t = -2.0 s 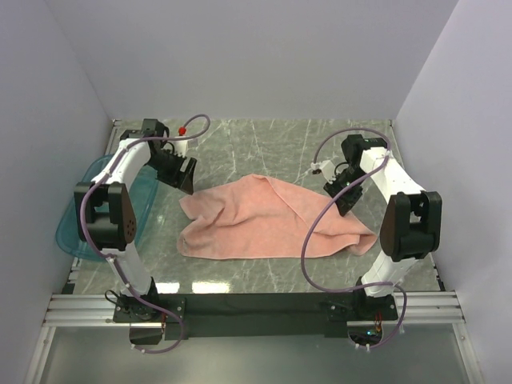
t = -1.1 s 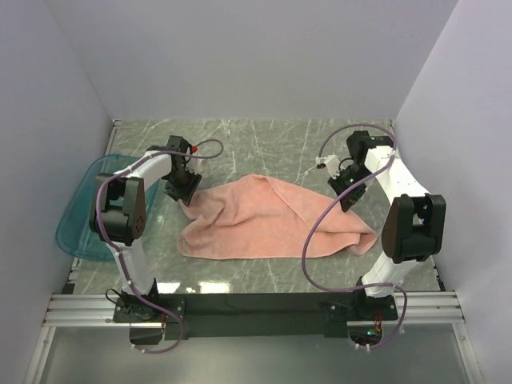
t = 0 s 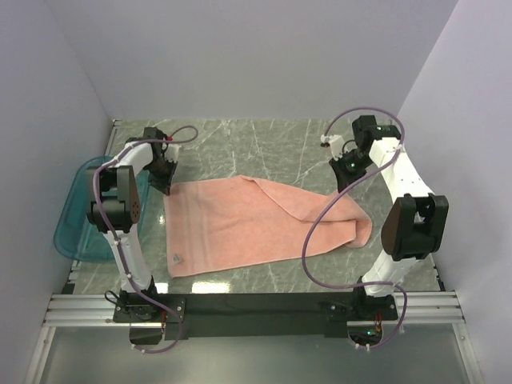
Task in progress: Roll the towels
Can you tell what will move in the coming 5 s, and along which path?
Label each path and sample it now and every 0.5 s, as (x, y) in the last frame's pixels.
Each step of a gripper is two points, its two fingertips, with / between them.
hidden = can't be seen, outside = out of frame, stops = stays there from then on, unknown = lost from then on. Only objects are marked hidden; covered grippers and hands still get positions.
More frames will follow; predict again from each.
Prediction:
pink towel: (258, 223) (268, 190) (281, 183) (286, 200) (274, 194) (277, 176) stops
robot's left gripper: (169, 193)/(169, 193) (169, 144)/(169, 144) (157, 153)/(157, 153) (158, 154)/(158, 154) (176, 147)/(176, 147) (180, 131)/(192, 133) (169, 130)/(186, 133) (176, 180)/(185, 182) (177, 190)/(184, 192) (178, 196)/(180, 196) (179, 202)/(180, 202)
robot's right gripper: (340, 192)/(340, 192) (374, 147)/(374, 147) (413, 162)/(413, 162) (420, 142)/(420, 142) (385, 141)/(385, 141) (371, 132)/(381, 131) (368, 139)/(391, 135) (381, 205)/(383, 205) (377, 209)/(378, 209) (379, 213)/(379, 213) (379, 213)/(380, 213)

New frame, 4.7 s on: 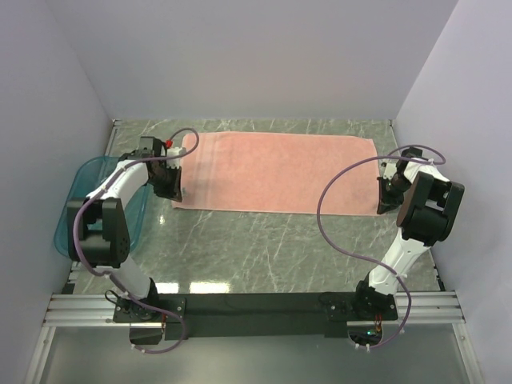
pink towel: (278, 173) (278, 174) (278, 176) (278, 180) (278, 180) (278, 180) (278, 180) (278, 180) (278, 181) (278, 182) (277, 185)
robot's left gripper: (181, 200)/(182, 200) (176, 204)/(177, 205) (174, 209)/(174, 209) (173, 208)/(178, 209) (180, 133)/(190, 135) (183, 134)/(193, 134) (181, 138)/(191, 138) (184, 147)/(190, 148) (178, 182)/(183, 183) (179, 211)/(182, 213) (175, 231)/(177, 232)
robot's right gripper: (379, 213)/(379, 213) (381, 213)/(381, 213) (385, 214)/(385, 214) (383, 208)/(387, 208) (387, 136)/(392, 136) (372, 139)/(379, 140) (365, 137)/(375, 137) (370, 151)/(378, 150) (376, 176)/(380, 175) (373, 219)/(374, 218) (376, 226)/(378, 225)

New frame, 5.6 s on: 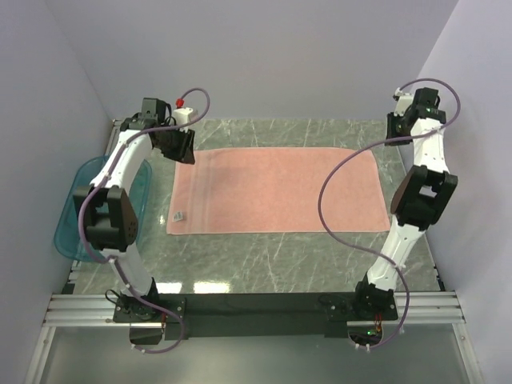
robot's left gripper: (187, 160)/(195, 162) (182, 160)/(191, 162) (181, 161)/(190, 163) (179, 162)/(188, 163) (182, 149)/(191, 149) (180, 150)/(187, 150) (179, 151)/(185, 151) (183, 151)/(183, 151) (177, 135)/(177, 135) (174, 152)/(174, 152) (169, 174)/(169, 174)
robot's right gripper: (385, 145)/(389, 145) (372, 155)/(379, 155) (367, 148)/(374, 149) (367, 152)/(372, 152) (369, 152)/(369, 152) (368, 152)/(368, 152) (368, 152)/(368, 152) (367, 152)/(367, 152) (377, 142)/(377, 142) (379, 158)/(379, 158) (381, 182)/(381, 182)

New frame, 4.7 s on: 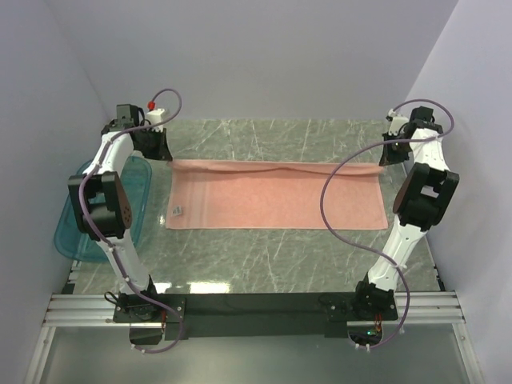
pink towel: (276, 195) (276, 201) (276, 202) (276, 204) stops
robot's left gripper: (172, 158)/(172, 158) (168, 183)/(168, 183) (168, 186)/(168, 186) (164, 188)/(164, 188) (166, 209)/(166, 209) (167, 208)/(167, 208) (162, 200)/(162, 200) (164, 218)/(166, 218) (161, 204)/(168, 206) (177, 203)/(184, 206) (179, 214)/(185, 216)
robot's right gripper: (381, 164)/(381, 164) (382, 188)/(382, 188) (382, 190)/(382, 190) (388, 193)/(388, 193) (383, 211)/(383, 211) (383, 207)/(383, 207) (386, 196)/(386, 196) (384, 203)/(385, 203) (388, 192)/(394, 191) (381, 209)/(385, 208) (382, 219)/(384, 219)

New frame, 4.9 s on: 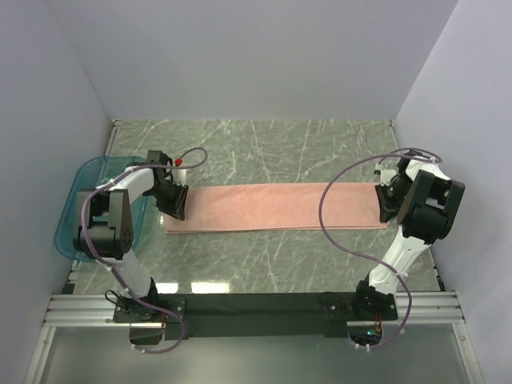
pink towel: (275, 207) (276, 207) (278, 206) (281, 205) (281, 205) (284, 204) (288, 203) (286, 203) (274, 203) (270, 203) (268, 203)
robot's left gripper: (179, 217)/(184, 218) (184, 188)/(188, 189) (177, 194)/(182, 195) (177, 192)/(183, 193) (181, 185)/(193, 188) (182, 187)/(193, 190) (181, 187)/(193, 190) (170, 182)/(193, 184) stops
robot's right gripper: (382, 221)/(384, 221) (373, 177)/(374, 177) (371, 184)/(371, 184) (380, 179)/(387, 178) (387, 200)/(396, 202) (380, 209)/(383, 210) (392, 205)/(392, 205) (374, 187)/(374, 187) (337, 190)/(337, 190) (314, 193)/(314, 193) (308, 199)/(308, 199)

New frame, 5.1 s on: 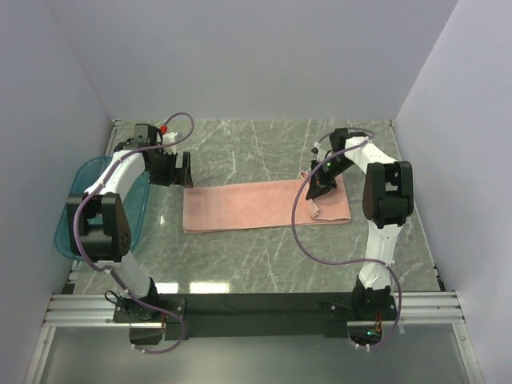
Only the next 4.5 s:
pink towel: (268, 203) (268, 203) (268, 203) (267, 201) (262, 193) (259, 194) (257, 195) (250, 190) (246, 189) (246, 189)
robot's left gripper: (170, 185)/(193, 185) (171, 185)/(193, 186) (199, 191)/(203, 192) (211, 203)/(211, 203) (208, 153)/(217, 154) (214, 151)/(221, 151) (225, 167)/(229, 168) (233, 150)/(245, 153) (208, 138)/(218, 141) (243, 217)/(245, 218)
robot's right gripper: (307, 199)/(307, 199) (304, 204)/(305, 204) (306, 185)/(313, 186) (330, 190)/(335, 190) (309, 221)/(314, 220) (314, 196)/(318, 195) (313, 220)/(316, 219) (275, 237)/(279, 237) (272, 212)/(274, 212) (260, 216)/(262, 216)

